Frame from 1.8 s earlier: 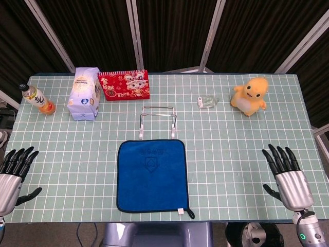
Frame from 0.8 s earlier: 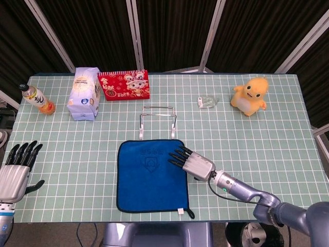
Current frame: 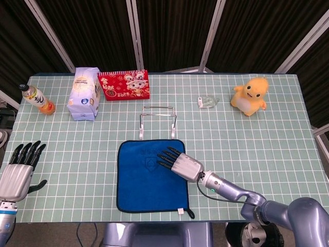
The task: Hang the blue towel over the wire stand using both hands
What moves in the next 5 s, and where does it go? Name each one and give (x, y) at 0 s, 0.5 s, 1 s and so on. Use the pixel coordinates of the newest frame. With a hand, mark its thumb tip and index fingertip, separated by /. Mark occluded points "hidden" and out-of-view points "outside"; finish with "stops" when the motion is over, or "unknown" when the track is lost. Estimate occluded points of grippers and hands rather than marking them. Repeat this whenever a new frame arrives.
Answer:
left robot hand: (47, 181)/(46, 144) (47, 180)/(46, 144) (47, 180)/(46, 144) (48, 180)/(47, 144) (48, 180)/(47, 144) (54, 177)/(57, 142) (77, 168)/(85, 147) (99, 168)/(110, 157) (114, 173)/(124, 162) (123, 173)/(131, 165) (126, 171)/(133, 165)
right robot hand: (182, 177)/(157, 162) (183, 177)/(159, 162) (184, 177)/(160, 162) (178, 176)/(158, 163) (171, 173)/(163, 167) (169, 172)/(165, 169) (169, 171)/(164, 167) stops

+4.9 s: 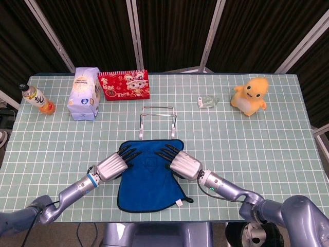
blue towel: (150, 175) (150, 174) (148, 165) (146, 144) (147, 128) (146, 114) (149, 109) (153, 115) (154, 119) (155, 122) (155, 123)
left robot hand: (126, 172)/(133, 166) (126, 169)/(132, 163) (123, 157)/(129, 149) (120, 134)/(126, 125) (122, 116)/(128, 107) (123, 103)/(128, 93) (123, 100)/(127, 91) (122, 107)/(126, 99) (120, 112)/(124, 105) (122, 116)/(125, 108) (122, 117)/(125, 109)
right robot hand: (170, 170)/(166, 166) (171, 169)/(165, 164) (167, 158)/(162, 152) (167, 134)/(162, 127) (167, 111)/(162, 103) (165, 94)/(162, 85) (171, 91)/(169, 82) (179, 101)/(177, 93) (184, 109)/(181, 101) (185, 111)/(182, 104) (185, 113)/(182, 106)

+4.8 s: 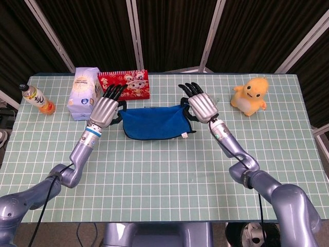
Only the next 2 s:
left robot hand: (122, 116)/(125, 109) (121, 117)/(125, 110) (121, 121)/(125, 89) (97, 126)/(100, 92) (75, 138)/(74, 102)
right robot hand: (185, 111)/(182, 104) (185, 115)/(182, 109) (187, 124)/(175, 93) (202, 132)/(191, 99) (233, 144)/(227, 109)

